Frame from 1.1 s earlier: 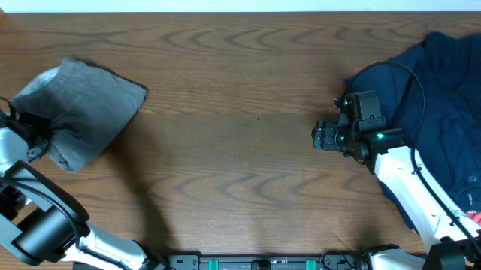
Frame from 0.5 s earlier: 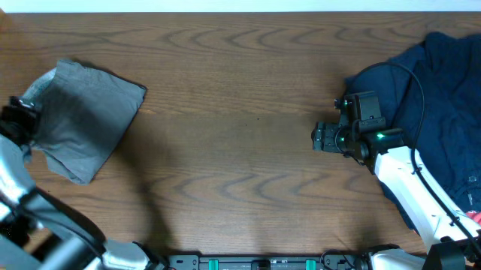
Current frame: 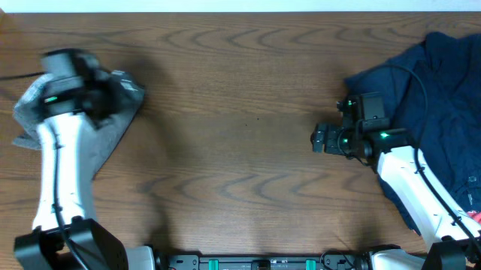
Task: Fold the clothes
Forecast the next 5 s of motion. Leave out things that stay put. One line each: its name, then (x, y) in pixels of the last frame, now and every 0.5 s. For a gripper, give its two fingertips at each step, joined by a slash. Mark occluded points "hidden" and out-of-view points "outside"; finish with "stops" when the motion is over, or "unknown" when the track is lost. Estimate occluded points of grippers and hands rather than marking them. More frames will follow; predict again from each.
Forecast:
robot's left gripper: (112, 109)/(143, 91) (150, 157)/(188, 152) (131, 163)/(173, 157) (122, 182)/(165, 176) (122, 182)/(164, 176) (122, 182)/(165, 176) (122, 182)/(165, 176) (122, 182)/(165, 176) (122, 182)/(165, 176) (120, 186)/(162, 179) (127, 154)/(165, 149)
robot's right gripper: (314, 137)/(347, 142) (341, 142)/(377, 151) (356, 146)/(396, 152) (358, 157)/(399, 162) (359, 155)/(400, 160) (350, 152)/(393, 145) (342, 153)/(383, 145) stops

